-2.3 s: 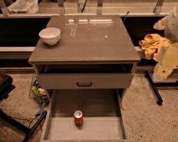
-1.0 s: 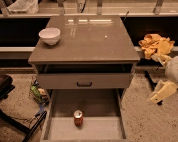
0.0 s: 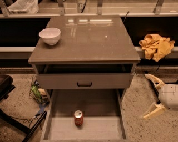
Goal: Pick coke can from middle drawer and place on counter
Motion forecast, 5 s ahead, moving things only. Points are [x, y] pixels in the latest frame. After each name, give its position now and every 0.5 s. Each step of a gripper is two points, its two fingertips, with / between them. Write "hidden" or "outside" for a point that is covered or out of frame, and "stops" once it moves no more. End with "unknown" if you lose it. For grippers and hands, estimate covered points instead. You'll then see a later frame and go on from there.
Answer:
robot gripper with yellow fingers: [145, 75]/[141, 118] [139, 78]/[135, 120] [120, 87]/[115, 127] [107, 93]/[101, 132] [95, 99]/[89, 138] [94, 99]/[87, 137] [90, 99]/[83, 133] [86, 98]/[79, 129] [83, 99]/[78, 128] [79, 107]/[76, 125] [77, 110]/[75, 123]

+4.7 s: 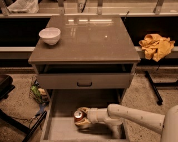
red coke can: [78, 118] [79, 118] [78, 117] [79, 113] [84, 102] [92, 91] [101, 81] [109, 75] [113, 71] [113, 56] [112, 33]
robot gripper with yellow fingers: [77, 110]/[75, 124] [77, 110]/[75, 123] [76, 110]/[74, 122] [77, 105]/[75, 118] [83, 93]/[80, 106] [92, 83]/[87, 94] [100, 73]/[95, 83] [109, 67]/[102, 78] [113, 62]/[106, 73] [113, 47]/[106, 58] [113, 24]/[105, 34]

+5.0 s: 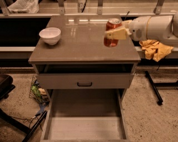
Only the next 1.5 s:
red coke can: [112, 33] [105, 27] [99, 28] [99, 32]
robot gripper with yellow fingers: [113, 24]/[105, 34] [106, 18]/[98, 28] [100, 21]/[93, 29] [100, 25]/[93, 33]

